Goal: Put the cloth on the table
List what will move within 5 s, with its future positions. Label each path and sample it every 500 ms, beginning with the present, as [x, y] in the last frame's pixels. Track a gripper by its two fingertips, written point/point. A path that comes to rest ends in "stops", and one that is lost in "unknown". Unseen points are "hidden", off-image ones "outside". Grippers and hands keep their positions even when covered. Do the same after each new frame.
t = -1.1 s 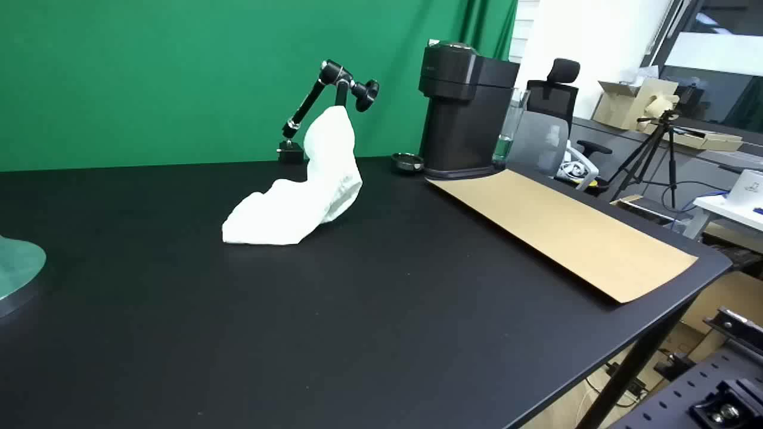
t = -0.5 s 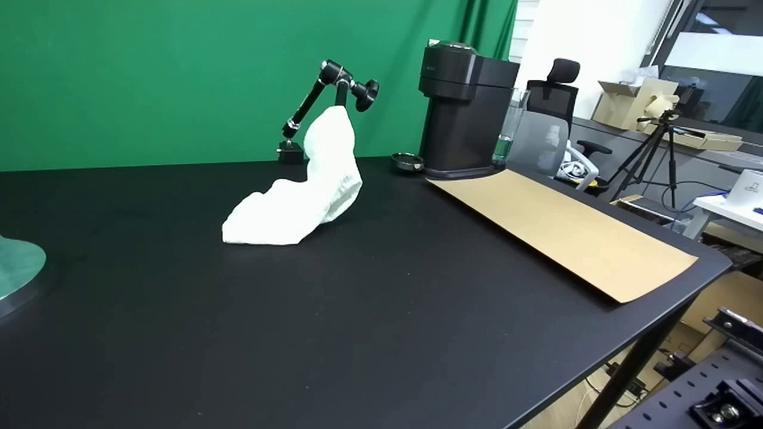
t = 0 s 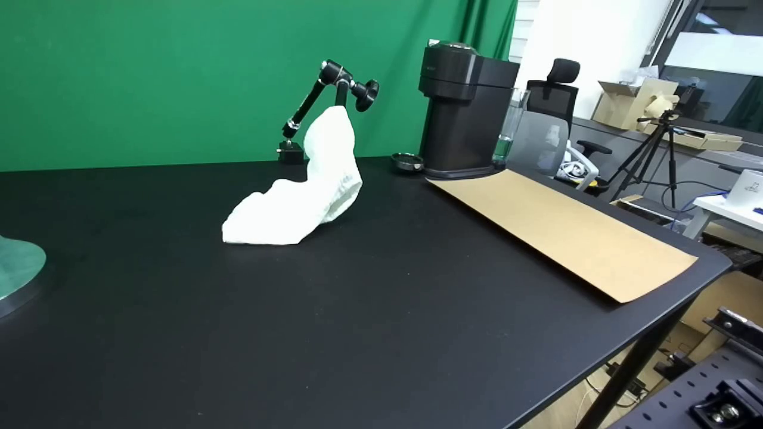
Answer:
white cloth: [303, 191] [303, 191] [303, 191] [303, 191] [303, 191] [303, 191] [303, 191] [304, 192] [325, 206] [345, 220] [362, 232]
black robot gripper: outside outside outside outside [335, 97]/[391, 106] [335, 100]/[375, 106] [336, 103]/[359, 107] [338, 106]/[345, 107] [365, 99]/[376, 102] [392, 92]/[407, 97] [414, 87]/[437, 94]

